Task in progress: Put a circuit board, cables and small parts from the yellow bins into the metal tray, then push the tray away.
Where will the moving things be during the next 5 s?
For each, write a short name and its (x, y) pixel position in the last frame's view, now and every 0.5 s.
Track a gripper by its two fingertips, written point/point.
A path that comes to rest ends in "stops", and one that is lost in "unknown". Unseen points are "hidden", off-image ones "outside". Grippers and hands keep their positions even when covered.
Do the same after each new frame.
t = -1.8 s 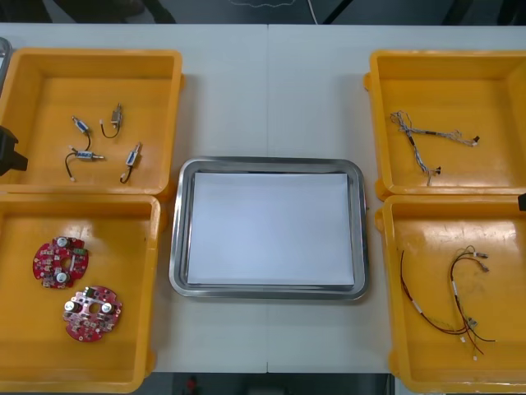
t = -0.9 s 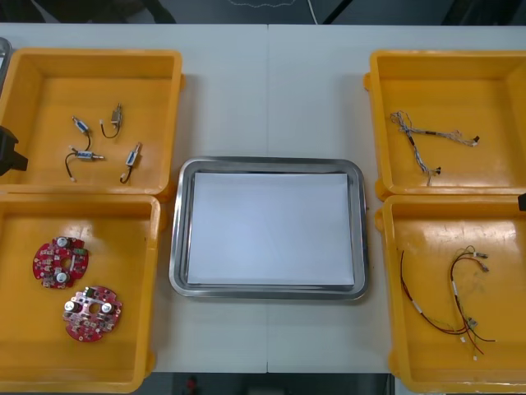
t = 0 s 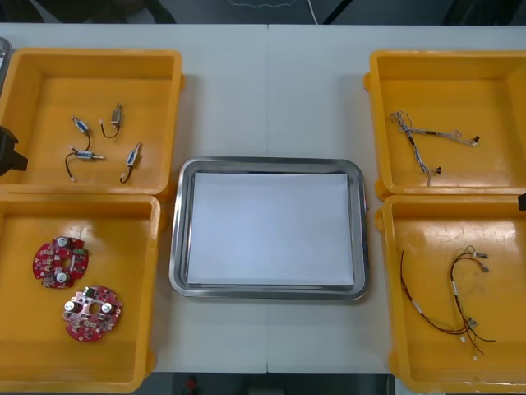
robot's left gripper: (22, 167)/outside (22, 167)/outside (22, 167)/outside (22, 167)/outside (31, 182)/(1, 182) (33, 210)/(3, 209) (36, 247)/(6, 245) (43, 267)/(14, 263) (58, 267)/(29, 263) (66, 274)/(38, 271) (78, 272)/(48, 275)
robot's right gripper: (520, 205)/outside (520, 205)/outside (520, 205)/outside (520, 205)/outside (523, 220)/outside (524, 268)/outside (490, 281)/(524, 285) (458, 289)/(487, 294) (442, 297)/(469, 300) (441, 296)/(468, 299) (452, 298)/(452, 298)

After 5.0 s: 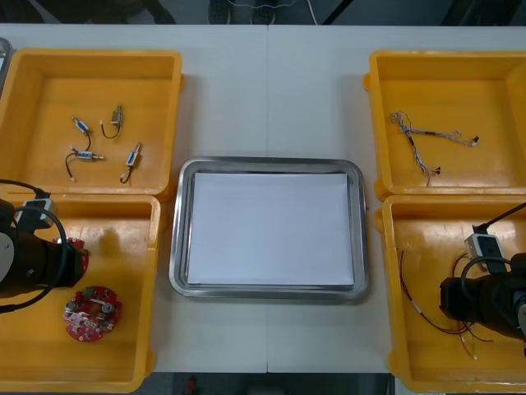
round red circuit board: (61, 263) (61, 263) (62, 262) (63, 262) (64, 262) (48, 267) (35, 242) (39, 223) (90, 210) (134, 214) (174, 221)
multicolored wire harness: (464, 293) (470, 295) (498, 282) (522, 260) (523, 207) (507, 218) (492, 217) (488, 216) stops
robot's left gripper: (78, 272)/(48, 275) (80, 272)/(51, 276) (78, 279)/(49, 282) (71, 280)/(62, 281) (72, 279)/(63, 280) (55, 288)/(45, 289) (40, 265)/(30, 266) (37, 249)/(27, 249) (88, 233)/(79, 230) (140, 231)/(132, 226) (184, 238)/(176, 234)
robot's right gripper: (452, 298)/(452, 298) (461, 301)/(462, 301) (492, 287)/(492, 287) (515, 263)/(516, 263) outside (496, 217)/(497, 217) (478, 216)/(478, 216) stops

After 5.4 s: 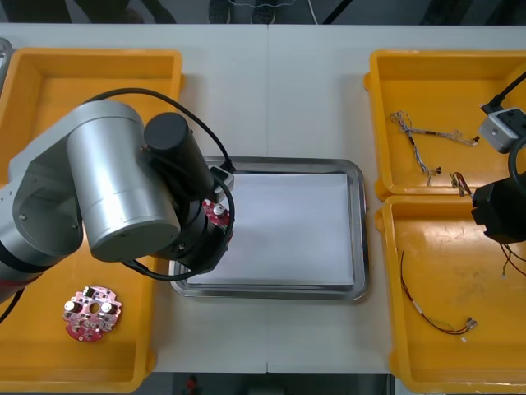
round red circuit board: (205, 226) (213, 237) (215, 245) (216, 249) stops
multicolored wire harness: (487, 217) (487, 217) (487, 217) (486, 217) (486, 218) (485, 218) (470, 217) (423, 218) (371, 223) (330, 231) (313, 242)
robot's left gripper: (203, 252)/(195, 247) (214, 256)/(206, 252) (214, 261)/(207, 257) (217, 266)/(210, 262) (225, 272)/(205, 260) (228, 270)/(204, 257) (216, 239)/(188, 229) (196, 178)/(166, 173) (133, 139)/(102, 141) (85, 119)/(54, 129) (76, 104)/(48, 116)
robot's right gripper: (476, 217)/(477, 217) (476, 217)/(477, 217) (476, 217)/(477, 217) (476, 217)/(477, 217) (476, 217)/(477, 217) (476, 217)/(477, 217) (465, 216)/(466, 216) (416, 216)/(417, 216) (356, 222)/(356, 221) (324, 232)/(324, 231) (306, 238)/(307, 237)

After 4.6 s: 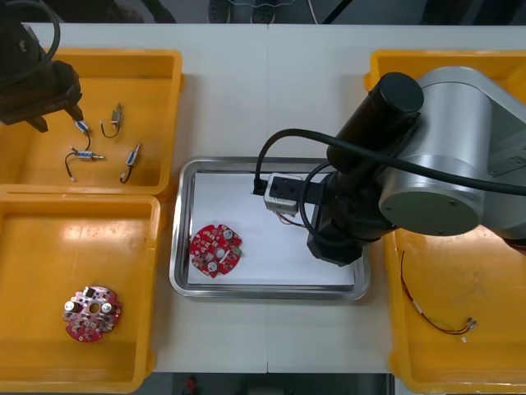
multicolored wire harness: (321, 233) (311, 244) (309, 249) stops
robot's left gripper: (79, 120)/(48, 130) (75, 102)/(48, 114) (82, 102)/(59, 117) (88, 113)/(65, 126) (93, 121)/(72, 134) (96, 118)/(75, 131) (97, 126)/(77, 139) (96, 129)/(78, 141) (92, 130)/(85, 134) (95, 124)/(88, 129) (87, 121)/(78, 125)
robot's right gripper: (317, 233)/(317, 233) (307, 244)/(307, 244) (308, 262)/(308, 262) (307, 270)/(307, 250) (307, 273)/(307, 246) (311, 259)/(314, 232) (340, 218)/(348, 191) (362, 155)/(377, 128) (410, 122)/(432, 100) (461, 116)/(487, 99) (480, 118)/(502, 101)

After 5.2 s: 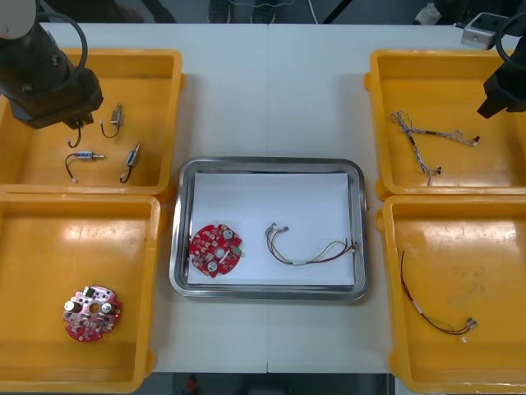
small solenoid with black lead: (76, 123) (113, 130) (165, 153) (191, 175) (203, 191) (205, 197) (210, 199) stops
gray twisted wire harness: (434, 132) (434, 132) (434, 132) (434, 132) (434, 132) (434, 132) (434, 131) (433, 125) (447, 113) (471, 91) (443, 59)
robot's left gripper: (88, 123)/(79, 126) (121, 128)/(111, 130) (185, 153)/(175, 154) (211, 184)/(202, 184) (218, 193)/(209, 193) (218, 200)/(210, 199) (227, 200)/(201, 199) (229, 192)/(202, 190) (204, 168)/(175, 169) (153, 136)/(122, 140) (114, 120)/(84, 128)
robot's right gripper: (482, 116)/(500, 98) (476, 111)/(490, 92) (449, 122)/(461, 104) (436, 140)/(448, 123) (425, 141)/(436, 124) (425, 145)/(436, 127) (429, 138)/(429, 137) (427, 133)/(427, 133) (450, 123)/(450, 123) (479, 101)/(479, 100) (450, 62)/(450, 61)

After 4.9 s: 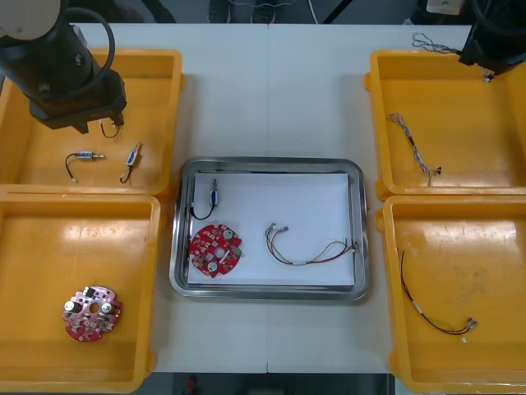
gray twisted wire harness: (458, 55) (385, 77) (354, 129) (325, 165) (311, 183) (311, 190) stops
robot's left gripper: (119, 123)/(88, 131) (97, 120)/(70, 131) (85, 125)/(63, 143) (98, 134)/(81, 154) (96, 132)/(82, 152) (94, 143)/(80, 163) (98, 149)/(85, 169) (100, 148)/(87, 168) (97, 156)/(92, 163) (97, 155)/(92, 162) (98, 145)/(92, 151)
robot's right gripper: (462, 63)/(463, 62) (391, 86)/(391, 85) (353, 146)/(353, 145) (330, 170)/(330, 169) (316, 186)/(316, 185) (316, 194)/(316, 193) (314, 206)/(314, 190) (313, 210)/(313, 184) (327, 218)/(327, 191) (325, 176)/(329, 147) (362, 153)/(374, 126)

